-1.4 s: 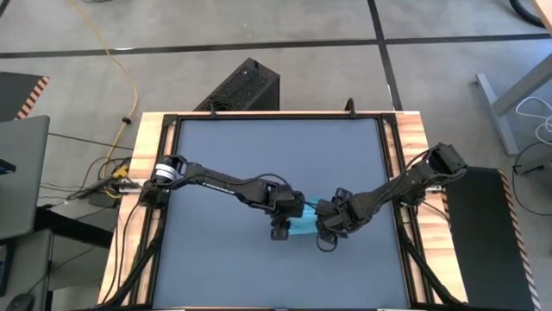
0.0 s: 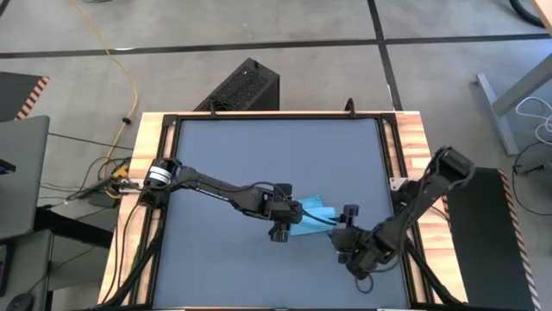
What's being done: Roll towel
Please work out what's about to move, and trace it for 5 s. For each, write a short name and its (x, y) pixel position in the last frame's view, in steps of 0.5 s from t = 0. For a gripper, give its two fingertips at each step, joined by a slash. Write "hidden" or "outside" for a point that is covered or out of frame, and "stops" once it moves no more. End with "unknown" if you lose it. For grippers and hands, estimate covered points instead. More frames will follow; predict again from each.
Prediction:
robot's left gripper: (293, 209)/(293, 220) (292, 213)/(291, 224) (293, 216)/(291, 227) (297, 224)/(294, 235) (296, 218)/(294, 228) (293, 220)/(295, 228) (296, 228)/(296, 228) (300, 235)/(300, 235) (297, 234)/(297, 234) (286, 231)/(286, 231) (285, 230)/(285, 230)
robot's right gripper: (328, 233)/(330, 217) (322, 226)/(324, 212) (320, 226)/(322, 215) (320, 223)/(321, 217) (320, 223)/(321, 217) (321, 222)/(322, 216) (326, 228)/(326, 227) (328, 230)/(329, 229) (325, 229)/(325, 229) (320, 227)/(320, 226) (316, 220)/(317, 215)

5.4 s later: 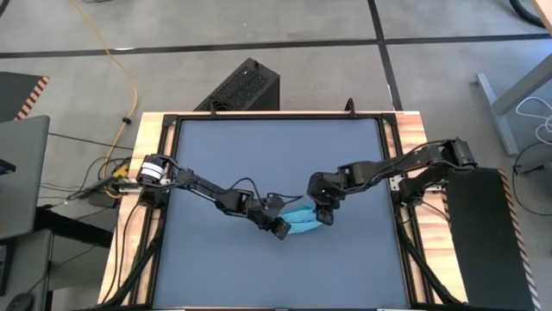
robot's left gripper: (287, 230)/(287, 230) (288, 228)/(288, 228) (291, 228)/(291, 228) (294, 233)/(294, 233) (290, 234)/(290, 234) (288, 236)/(288, 236) (288, 238)/(288, 238) (287, 242)/(287, 242) (287, 242)/(287, 242) (288, 242)/(288, 242) (290, 236)/(293, 241)
robot's right gripper: (313, 214)/(314, 204) (315, 223)/(312, 212) (313, 226)/(310, 216) (313, 222)/(310, 214) (315, 221)/(315, 220) (317, 228)/(317, 227) (311, 221)/(311, 220) (310, 232)/(310, 231) (301, 221)/(300, 221) stops

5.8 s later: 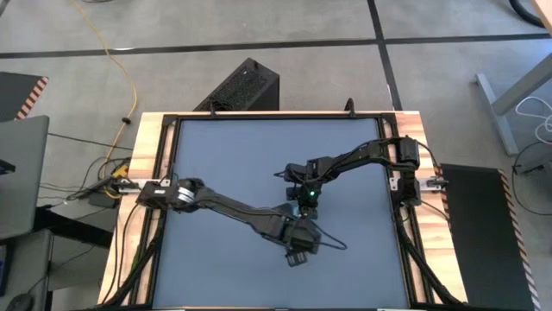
light blue towel: (294, 227) (294, 227) (294, 225) (293, 221) (293, 218) (293, 218) (292, 217) (291, 217) (288, 218) stops
robot's left gripper: (295, 230)/(299, 242) (291, 223)/(294, 234) (282, 226)/(285, 237) (282, 223)/(286, 234) (283, 222)/(288, 232) (283, 221)/(287, 231) (285, 217)/(288, 228) (287, 211)/(291, 226) (297, 206)/(302, 220) (283, 213)/(289, 226) (284, 213)/(289, 223)
robot's right gripper: (300, 222)/(300, 220) (301, 220)/(301, 219) (301, 221)/(301, 220) (305, 218)/(305, 216) (309, 210)/(308, 202) (316, 195)/(317, 184) (324, 181)/(326, 169) (333, 188)/(335, 177) (336, 195)/(339, 184) stops

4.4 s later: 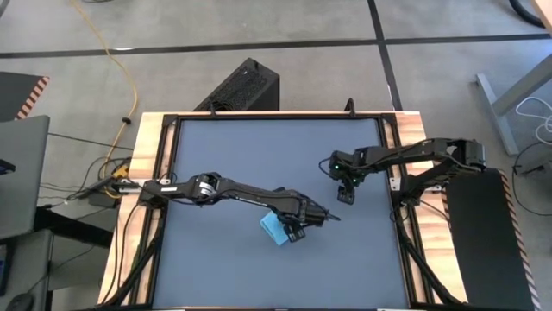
light blue towel: (285, 220) (285, 220) (285, 218) (283, 213) (271, 195) (253, 172) (224, 179) (209, 193) (200, 197) (199, 195) (203, 191)
robot's left gripper: (283, 212)/(289, 225) (284, 213)/(290, 225) (283, 211)/(283, 212) (281, 208)/(281, 208) (274, 192)/(275, 192) (260, 164)/(260, 164) (228, 170)/(228, 170) (204, 186)/(204, 186) (198, 191)/(198, 191) (196, 189)/(196, 189) (200, 185)/(205, 186)
robot's right gripper: (339, 195)/(342, 184) (337, 194)/(340, 183) (337, 194)/(340, 183) (335, 193)/(339, 183) (334, 192)/(337, 182) (333, 192)/(337, 182) (333, 192)/(337, 182) (330, 191)/(336, 182) (321, 189)/(329, 183) (319, 193)/(327, 187) (319, 193)/(327, 186)

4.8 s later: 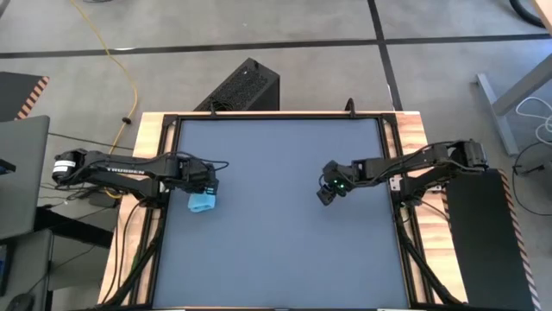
robot's left gripper: (201, 187)/(203, 188) (199, 181)/(206, 184) (202, 172)/(211, 177) (219, 145)/(228, 153) (213, 138)/(215, 148) (194, 139)/(197, 146) (205, 175)/(201, 190) (204, 178)/(201, 191) (209, 177)/(207, 190) (213, 176)/(212, 188) (213, 180)/(214, 190)
robot's right gripper: (319, 193)/(327, 186) (319, 192)/(327, 185) (319, 192)/(327, 185) (314, 192)/(321, 185) (305, 168)/(305, 153) (323, 162)/(323, 147) (320, 188)/(315, 171) (328, 199)/(320, 184) (339, 193)/(333, 179) (336, 195)/(332, 181) (332, 196)/(329, 183)

